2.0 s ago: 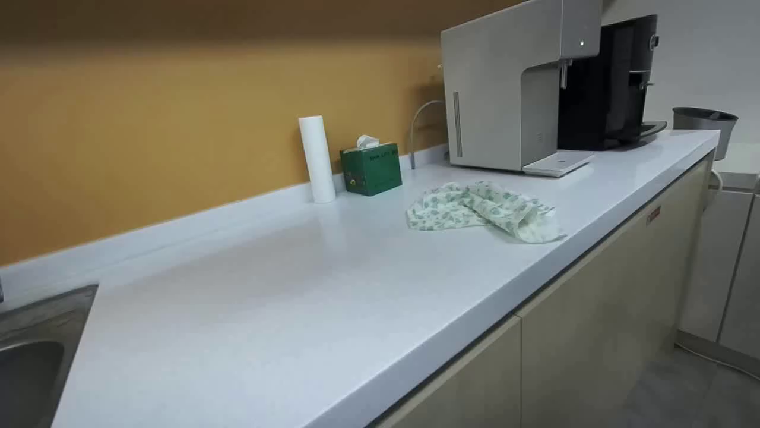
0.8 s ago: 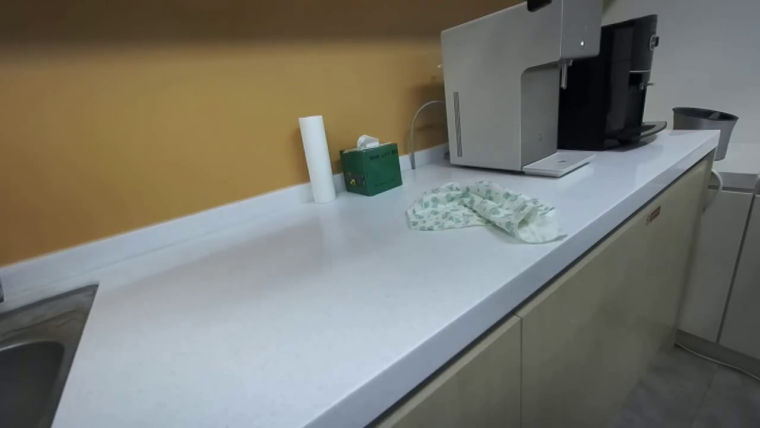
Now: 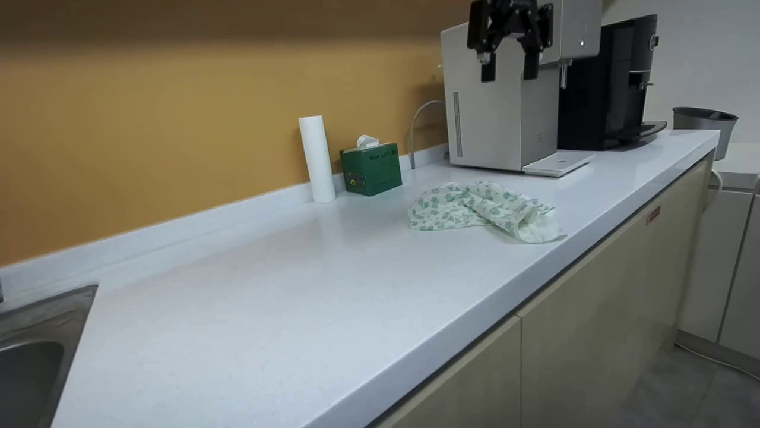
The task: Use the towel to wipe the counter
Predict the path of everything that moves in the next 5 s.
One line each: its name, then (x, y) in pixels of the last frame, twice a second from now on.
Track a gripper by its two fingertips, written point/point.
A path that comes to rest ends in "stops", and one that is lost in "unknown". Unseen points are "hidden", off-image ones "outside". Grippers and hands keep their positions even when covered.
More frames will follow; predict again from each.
white towel with green pattern: (486, 210) (486, 210) (486, 210) (486, 210) (486, 210) (478, 210) (475, 208) (481, 204) (529, 197) (546, 197) (495, 221)
gripper: (527, 79)/(489, 81) (519, 117)/(486, 127) (526, 122)/(494, 134) (533, 160)/(505, 176) (517, 186)/(491, 202) (487, 200)/(467, 212) (472, 203)/(465, 207) (477, 202)/(476, 202) (534, 193)/(533, 193) (548, 194)/(546, 195) (487, 216)/(485, 216)

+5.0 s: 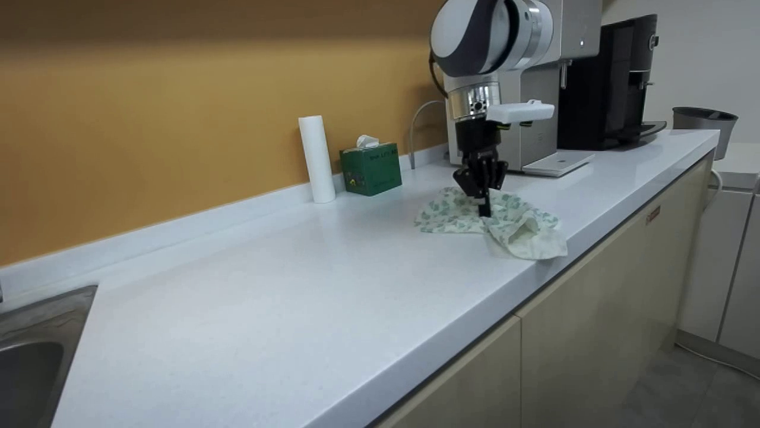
white towel with green pattern: (495, 221) (475, 236) (494, 222) (515, 207) (493, 199) (446, 203) (417, 216) (429, 217) (456, 212) (502, 212) (527, 228)
gripper: (487, 216)/(485, 216) (462, 229)/(461, 229) (514, 206)/(513, 206) (540, 197)/(539, 197) (491, 198)/(490, 198) (447, 202)/(445, 202) (412, 214)/(411, 214) (416, 219)/(415, 219) (456, 208)/(455, 208) (506, 206)/(505, 206) (526, 219)/(524, 220)

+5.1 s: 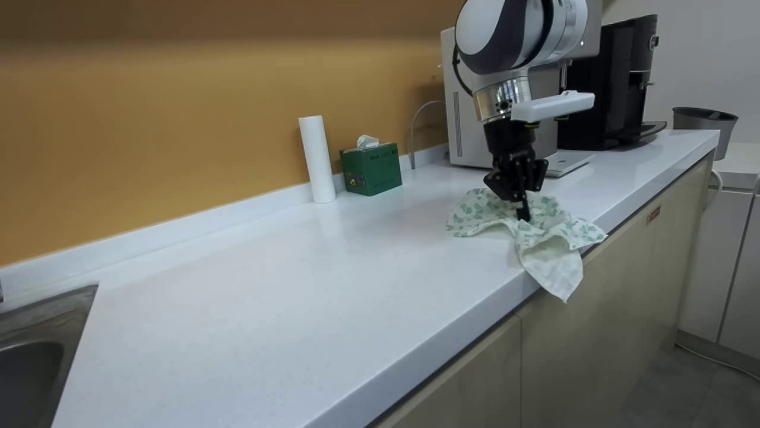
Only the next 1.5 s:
white towel with green pattern: (531, 231) (516, 221) (502, 212) (493, 209)
gripper: (526, 219)/(525, 220) (521, 216)/(519, 217) (500, 206)/(499, 206) (494, 203)/(485, 206)

